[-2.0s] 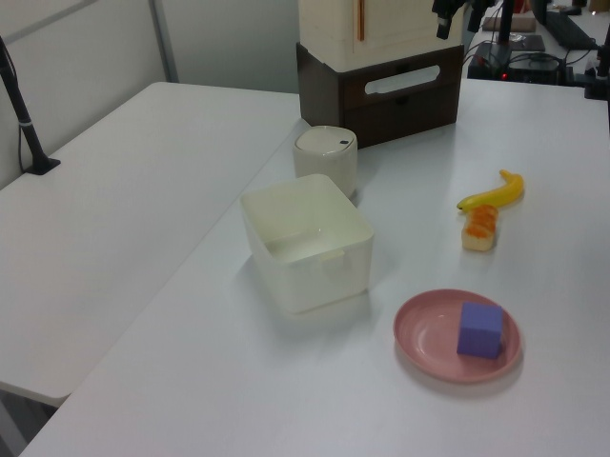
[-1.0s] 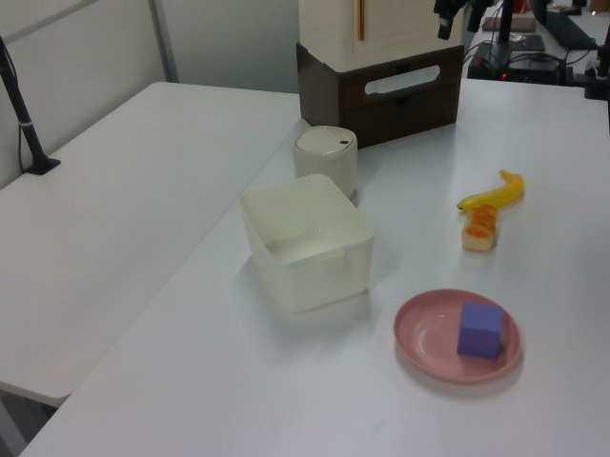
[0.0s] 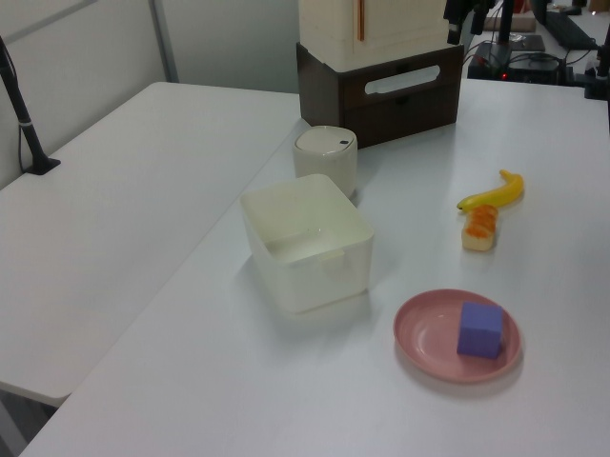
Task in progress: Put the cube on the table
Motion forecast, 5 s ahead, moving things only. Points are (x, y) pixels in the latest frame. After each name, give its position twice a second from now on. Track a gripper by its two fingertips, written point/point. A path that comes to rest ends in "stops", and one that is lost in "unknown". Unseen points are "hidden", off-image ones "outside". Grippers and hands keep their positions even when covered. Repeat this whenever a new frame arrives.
gripper: (476, 36)/(454, 46) (476, 36)/(455, 46) (476, 37)/(455, 46) (476, 37)/(456, 47) (473, 55)/(466, 71) (460, 93)/(459, 115) (474, 163)/(476, 198) (480, 238)/(482, 283) (491, 276)/(496, 324) (492, 285)/(499, 333) (483, 280)/(486, 328)

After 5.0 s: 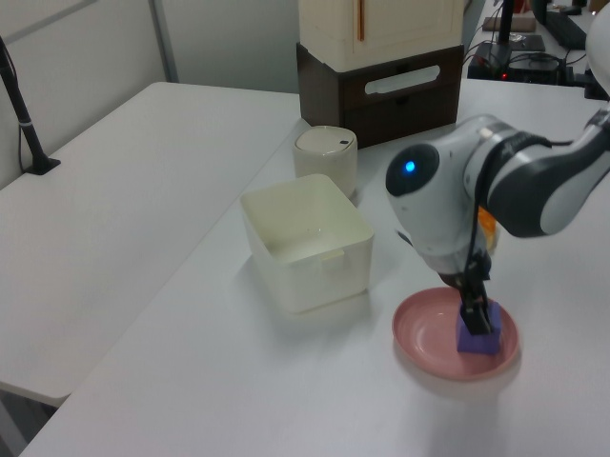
purple cube: (479, 328) (479, 328) (479, 328) (477, 326) (464, 314) (430, 242) (420, 192) (429, 210) (440, 212) stops
gripper: (484, 283)/(488, 331) (479, 272)/(481, 320) (482, 284)/(485, 332) (485, 299)/(489, 342) (482, 305)/(483, 334) (438, 223)/(429, 244) (437, 183)/(423, 200) (441, 169)/(418, 197) (446, 106)/(422, 130) (494, 22)/(467, 30) (487, 13)/(452, 13)

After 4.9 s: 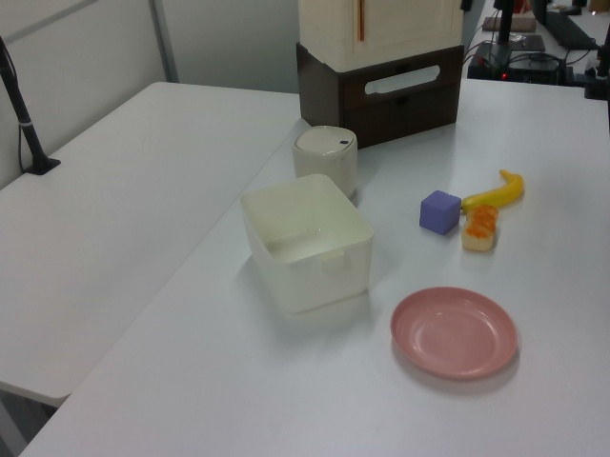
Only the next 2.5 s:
gripper: (498, 10)/(465, 12) (466, 23)/(435, 27) (468, 30)/(447, 39) (466, 34)/(445, 43) (464, 41)/(440, 50) (465, 39)/(443, 48)

